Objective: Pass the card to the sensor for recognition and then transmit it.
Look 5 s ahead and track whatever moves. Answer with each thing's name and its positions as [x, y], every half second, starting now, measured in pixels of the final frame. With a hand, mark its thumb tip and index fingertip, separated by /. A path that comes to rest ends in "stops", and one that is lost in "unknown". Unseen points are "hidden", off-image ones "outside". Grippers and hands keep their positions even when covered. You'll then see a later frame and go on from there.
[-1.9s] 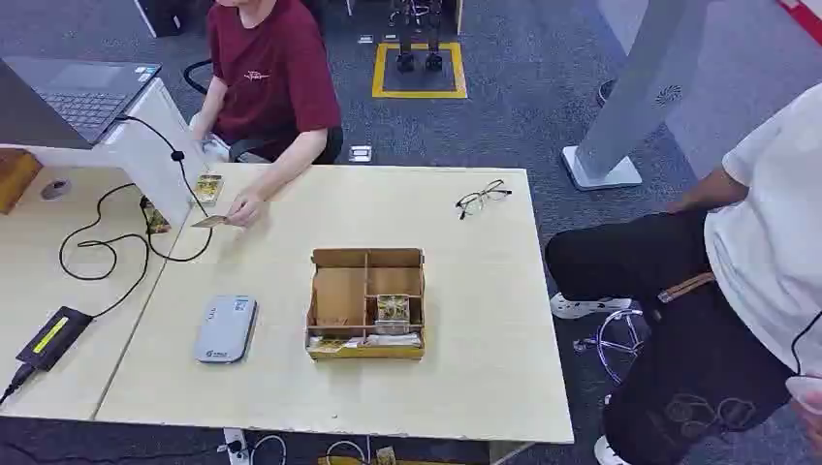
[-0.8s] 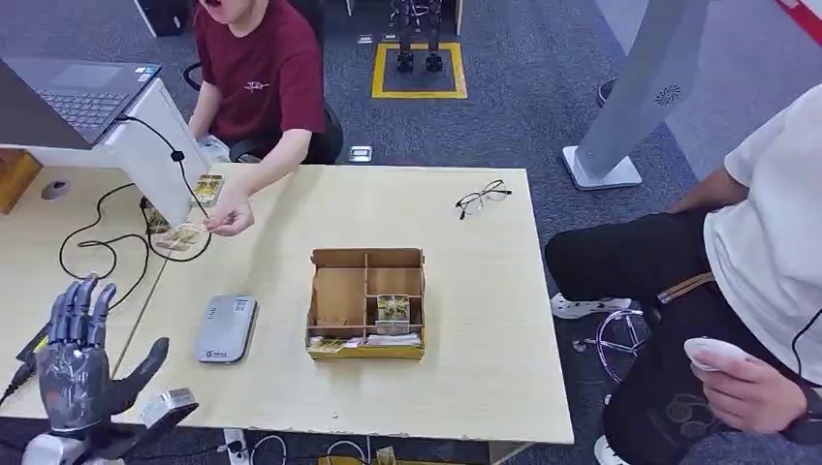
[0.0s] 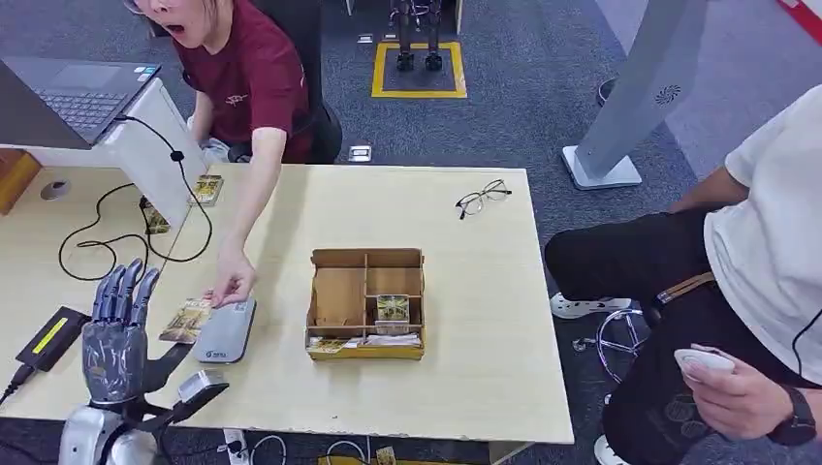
gold printed card: [186, 321] [163, 312] [159, 311] [177, 316] [194, 317] [263, 319] [263, 308] [251, 308] [235, 311] [223, 311] [225, 311]
white handheld controller: [706, 365] [717, 371] [721, 369] [722, 346] [683, 301] [661, 277] [658, 301] [647, 317] [634, 332] [633, 337] [683, 317]
left robot hand: [187, 343]/[155, 271] [180, 324]/[171, 295] [157, 315]/[152, 304] [172, 317]/[162, 304] [189, 316]/[173, 306] [261, 317]/[247, 304] [261, 307]/[248, 295] [250, 306]/[237, 295] [237, 309]/[223, 298] [227, 310]/[212, 301] [226, 313]/[210, 302]
human hand on the left: [212, 301]/[216, 306] [194, 293]/[191, 288] [199, 293]/[204, 306] [205, 203]/[202, 211] [213, 173]/[200, 203] [221, 168]/[202, 190] [219, 174]/[197, 190] [217, 175]/[197, 192] [215, 176]/[199, 195] [213, 179]/[198, 200] [201, 242]/[192, 262]
human hand on the right: [692, 347]/[683, 369] [704, 351]/[696, 373] [717, 347]/[692, 375] [730, 331]/[687, 351] [688, 286]/[651, 306] [667, 262]/[633, 283] [661, 285]/[630, 309] [648, 301]/[621, 328] [633, 316]/[610, 344] [632, 322]/[610, 348] [689, 301]/[655, 324]

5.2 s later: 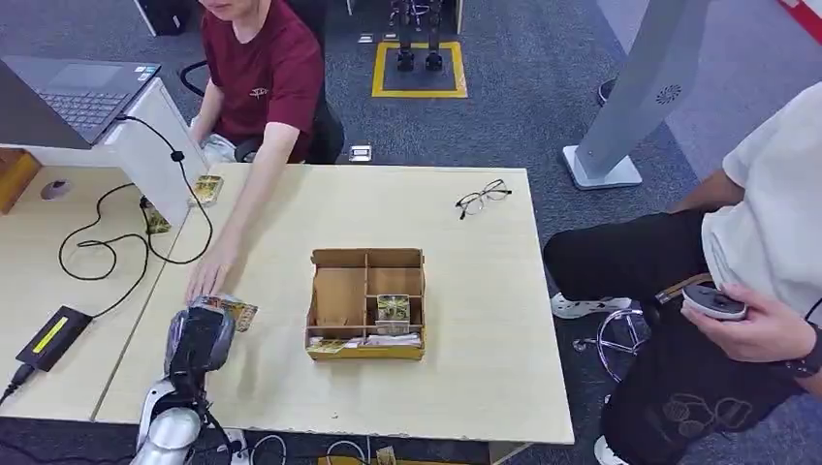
gold printed card: [229, 312] [205, 286] [214, 295] [222, 303] [229, 307] [228, 307] [216, 303] [219, 300] [222, 280] [199, 241] [190, 234]
gray card reader: [226, 329] [244, 322] stops
white handheld controller: [714, 304] [683, 316] [662, 315] [640, 315] [626, 324] [611, 341] [616, 340] [646, 314] [668, 278] [618, 283] [623, 280]
left robot hand: [227, 315]/[211, 302] [202, 285]/[184, 275] [210, 294]/[193, 282] [219, 302]/[203, 290] [226, 306]/[211, 293] [225, 306]/[212, 292] [216, 303]/[208, 289] [218, 300]/[208, 286] [219, 281]/[203, 269] [204, 247]/[202, 234] [197, 240]/[195, 229]
human hand on the left: [194, 283]/[189, 302] [218, 285]/[222, 308] [213, 254]/[214, 271] [208, 223]/[205, 235] [214, 215]/[210, 225] [230, 214]/[224, 224] [235, 211]/[232, 223] [239, 215]/[240, 226] [248, 223]/[251, 232] [250, 220]/[253, 229] [190, 218]/[203, 240]
human hand on the right: [724, 288]/[683, 310] [686, 298]/[652, 324] [664, 299]/[633, 323] [642, 299]/[614, 323] [626, 309]/[602, 334] [608, 326]/[590, 353] [614, 325]/[594, 352] [647, 298]/[620, 321] [663, 261]/[640, 282] [606, 283]/[597, 298] [629, 267]/[602, 284]

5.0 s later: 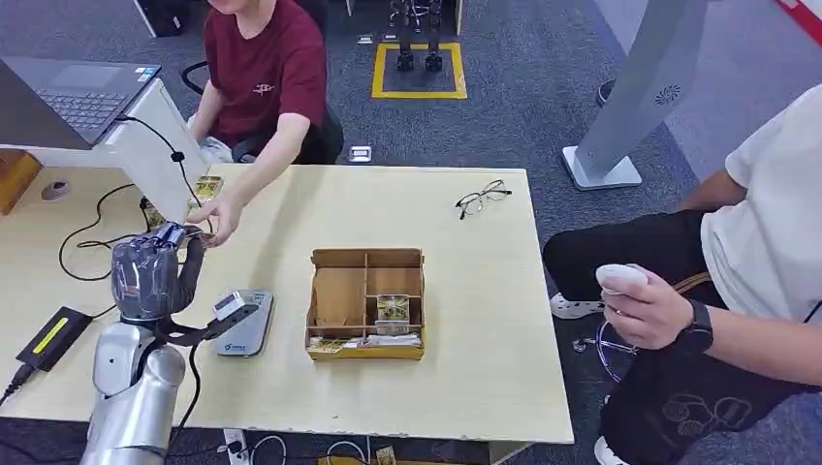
gold printed card: [190, 234] [197, 221] [203, 209] [207, 197] [208, 186] stops
white handheld controller: [623, 280] [679, 279] [735, 277] [746, 277] [698, 279] [692, 283] [692, 281] [690, 282] [688, 286] [691, 285] [759, 245]
left robot hand: [197, 240]/[195, 229] [229, 279]/[216, 244] [261, 317]/[237, 260] [290, 362]/[276, 299] [312, 405]/[333, 358] [308, 382]/[323, 327] [310, 373]/[317, 315] [313, 371]/[317, 314] [315, 367]/[319, 316] [307, 355]/[311, 342] [306, 352]/[311, 340]
human hand on the left: [190, 218]/[203, 240] [198, 213]/[205, 229] [206, 207]/[208, 218] [208, 199]/[206, 208] [203, 187]/[197, 199] [211, 172]/[195, 195] [221, 168]/[196, 190] [220, 173]/[195, 191] stops
human hand on the right: [629, 267]/[602, 284] [673, 260]/[657, 279] [716, 252]/[711, 274] [722, 256]/[725, 279] [676, 274]/[683, 296] [672, 279]/[677, 299] [670, 276]/[677, 297] [668, 279]/[674, 299] [668, 286]/[672, 302] [673, 285]/[677, 302] [733, 244]/[734, 262]

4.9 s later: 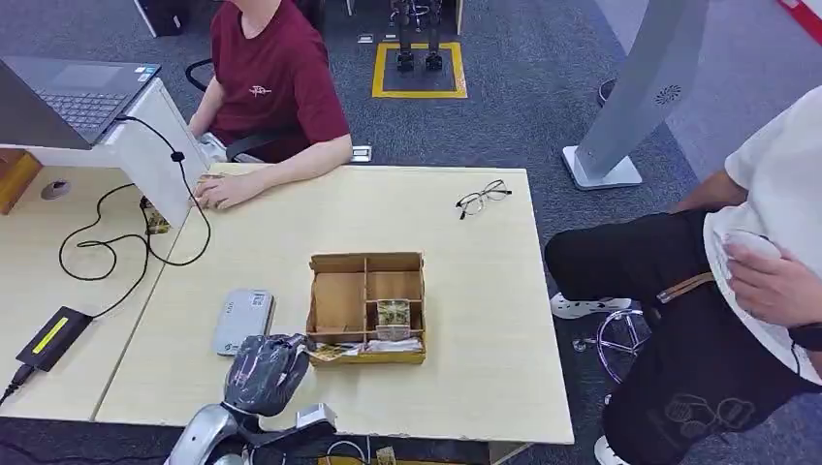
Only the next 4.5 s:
gold printed card: [327, 352] [305, 335] [294, 315] [267, 291] [214, 243] [213, 244] [220, 241] [203, 196] [217, 172] [209, 183]
white handheld controller: [753, 249] [757, 243] [698, 269] [658, 288] [657, 290] [656, 297] [673, 357] hidden hidden hidden
left robot hand: [307, 356]/[310, 343] [292, 324]/[303, 318] [276, 305]/[289, 301] [250, 281]/[262, 277] [202, 235]/[211, 229] [201, 237]/[209, 230] [206, 245]/[199, 218] [156, 272]/[103, 217] [37, 325]/[12, 296] outside
human hand on the left: [217, 175]/[195, 193] [220, 173]/[195, 191] [235, 183]/[222, 203] [238, 206]/[254, 235] [214, 225]/[250, 267] [207, 231]/[209, 262] [211, 233]/[218, 256] [204, 207]/[209, 216] [224, 174]/[224, 187] [213, 178]/[207, 184]
human hand on the right: [727, 248]/[728, 266] [731, 245]/[733, 263] [689, 265]/[678, 286] [667, 273]/[638, 298] [666, 275]/[637, 300] [665, 281]/[637, 307] [660, 335]/[656, 367] outside outside outside

